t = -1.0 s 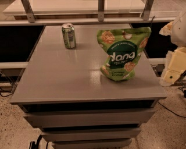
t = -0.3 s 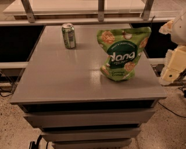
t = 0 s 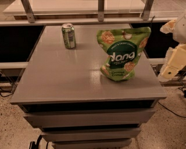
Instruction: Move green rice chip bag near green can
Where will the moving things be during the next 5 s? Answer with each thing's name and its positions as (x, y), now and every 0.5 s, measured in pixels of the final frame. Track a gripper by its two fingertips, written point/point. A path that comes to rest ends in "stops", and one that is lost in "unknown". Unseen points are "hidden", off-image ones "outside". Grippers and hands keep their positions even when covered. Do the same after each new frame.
green rice chip bag: (123, 52) (123, 52) (123, 52) (123, 52) (123, 52) (122, 52) (121, 52) (121, 50) (121, 48) (119, 35) (113, 22)
robot gripper: (160, 80)/(160, 30) (155, 76)/(158, 32) (149, 74)/(154, 36) (142, 73)/(146, 39) (135, 72)/(139, 41) (127, 68)/(132, 45) (120, 63)/(125, 49) (120, 57)/(123, 49) (119, 51)/(121, 48) (116, 38)/(118, 35) (108, 23)/(110, 20)

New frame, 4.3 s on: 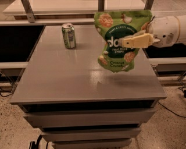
green rice chip bag: (121, 40) (115, 26) (109, 13) (103, 3) (96, 3) (92, 5) (92, 7) (91, 10) (88, 14) (87, 18) (87, 21)
robot gripper: (119, 42)/(120, 40) (111, 28)/(112, 25) (103, 13)/(104, 10) (94, 1)/(96, 0) (86, 1)/(88, 0) (82, 3)/(84, 0) (83, 4)/(85, 2) (82, 7)/(85, 5) (80, 11)/(82, 9) (79, 15)/(82, 13) (76, 19)/(83, 15)

